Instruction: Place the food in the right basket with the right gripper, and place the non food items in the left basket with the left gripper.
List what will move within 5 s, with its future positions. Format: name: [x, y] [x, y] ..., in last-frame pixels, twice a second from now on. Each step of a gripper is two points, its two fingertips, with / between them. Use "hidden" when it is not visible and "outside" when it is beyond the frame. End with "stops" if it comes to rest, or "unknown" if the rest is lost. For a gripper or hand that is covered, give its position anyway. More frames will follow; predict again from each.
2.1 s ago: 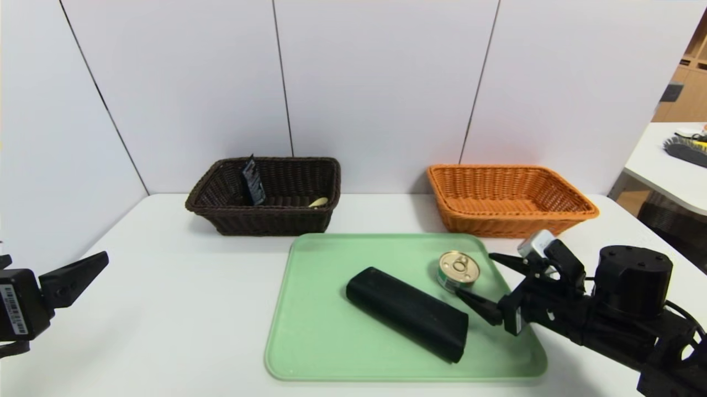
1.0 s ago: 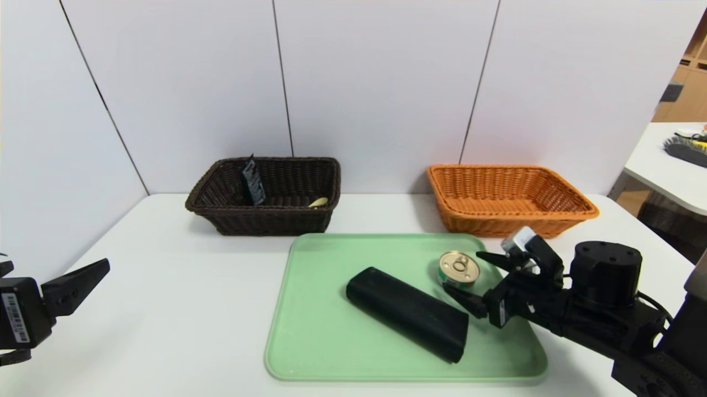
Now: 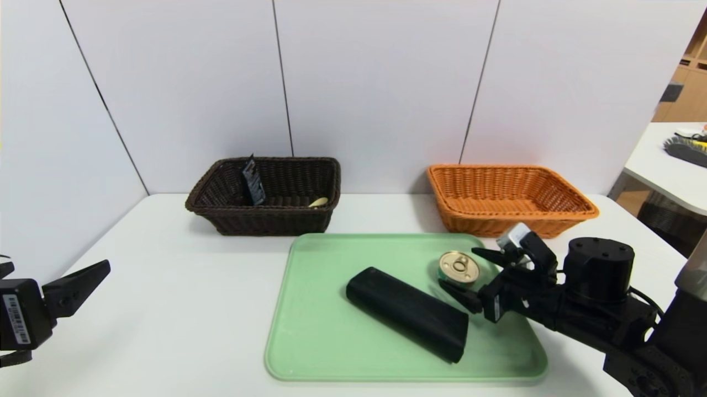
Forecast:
small gold-lidded tin can: [458, 271] [458, 270] [458, 268] [460, 254] [466, 217] [480, 174] [517, 133] [515, 146] [505, 166] [501, 179] [497, 192]
robot's left gripper: [8, 266]/[103, 261] [10, 268]/[104, 262] [11, 268]/[105, 262] [15, 269]/[108, 264] [22, 274]/[114, 270] [27, 287]/[118, 284] stops
robot's right gripper: [443, 283]/[475, 253] [439, 282]/[471, 253] [442, 279]/[465, 259] [441, 275]/[459, 259] [440, 260]/[459, 243] [467, 162]/[492, 151] [502, 140]/[527, 134] [500, 152]/[523, 147] [492, 171]/[513, 167] [488, 183]/[509, 180] [486, 187]/[509, 183]

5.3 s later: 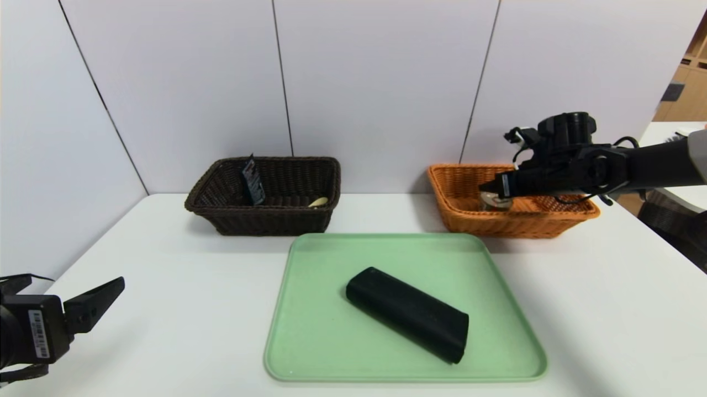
robot's left gripper: [27, 280]/[118, 277] [27, 277]/[118, 276] [40, 251]/[130, 254] [155, 221]/[231, 246] [285, 263]/[333, 343] [376, 224]/[418, 331] [399, 188]/[439, 279] [407, 237]/[431, 315] [398, 259]/[407, 334] [408, 264]/[413, 335] [410, 276]/[413, 346]
robot's right gripper: [483, 188]/[511, 183] [484, 171]/[519, 166] [503, 144]/[547, 138] [542, 124]/[599, 116] [587, 104]/[654, 98] [613, 97]/[684, 94] [631, 81]/[701, 83] [642, 69]/outside [639, 69]/[706, 79] [653, 59]/outside [666, 51]/outside

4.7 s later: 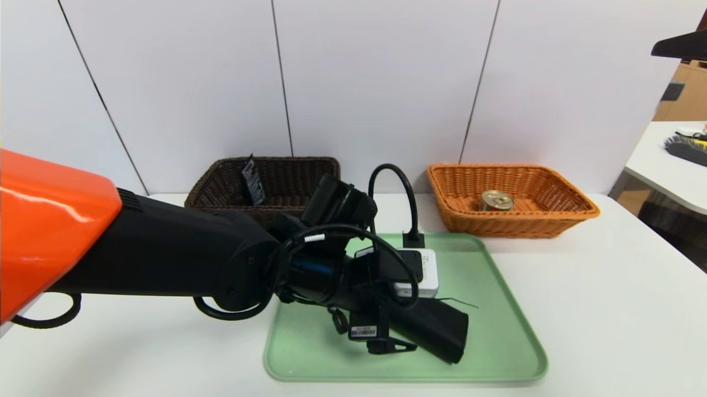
long black case: [407, 313] [407, 313] [407, 313] [407, 313] [409, 312] [412, 315] [420, 322] [431, 331] [420, 270] [372, 186] [295, 154]
robot's left gripper: [409, 271]/[413, 341] [414, 271]/[419, 338] [417, 273]/[421, 337] [416, 277]/[420, 340] [417, 285]/[420, 330] [416, 295]/[418, 326] [416, 291]/[419, 323] [428, 307]/[439, 342] [421, 253]/[441, 280] [350, 155]/[372, 168] [270, 138]/[291, 147]
robot's right gripper: [660, 55]/outside [666, 53]/outside [662, 59]/outside [656, 65]/outside [648, 70]/outside [639, 72]/[701, 91] [634, 76]/[695, 94] [629, 79]/[690, 96] [631, 76]/[692, 94] [630, 78]/[691, 95] [612, 85]/[672, 101]

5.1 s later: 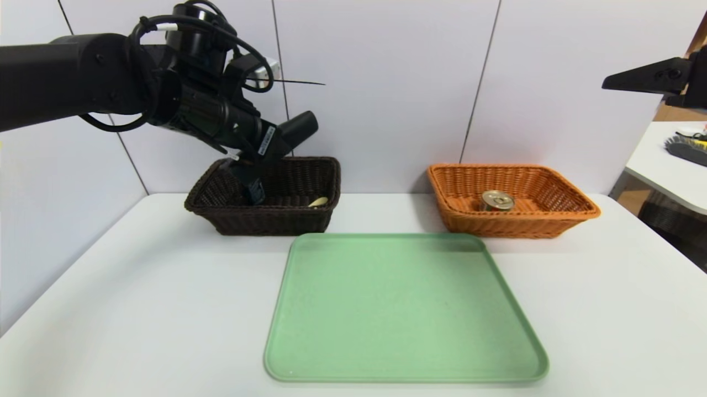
long black case: [274, 146] [278, 153] [279, 167] [281, 175] [282, 188] [283, 195] stops
robot's left gripper: [266, 137]/[287, 146] [270, 146]/[290, 154] [272, 159]/[291, 168] [275, 165]/[293, 173] [270, 167]/[294, 178] [264, 160]/[296, 175] [239, 145]/[283, 160] [137, 140]/[206, 151] outside/[93, 187] outside/[1, 203] outside
robot's right gripper: [609, 89]/[669, 105] [613, 85]/[673, 104] [623, 80]/[683, 99] [625, 77]/[685, 98] [623, 81]/[682, 101] [621, 84]/[682, 103] [610, 149]/[675, 151] [603, 226]/[663, 214] [633, 249]/[695, 233] [697, 259]/outside outside

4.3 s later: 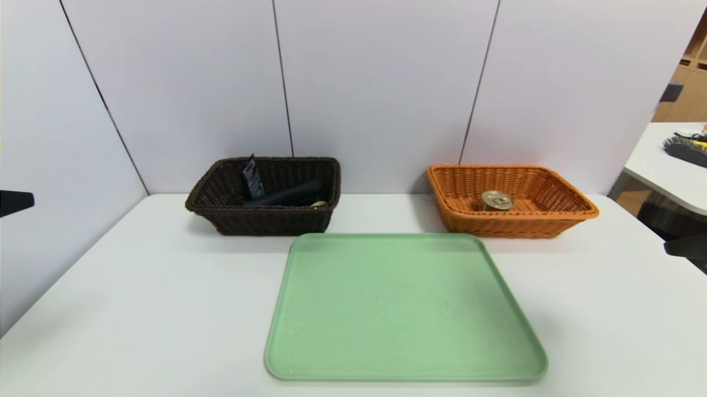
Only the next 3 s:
robot's left gripper: outside/[23, 194] outside outside outside outside outside outside
robot's right gripper: [676, 251]/outside outside outside outside outside outside outside

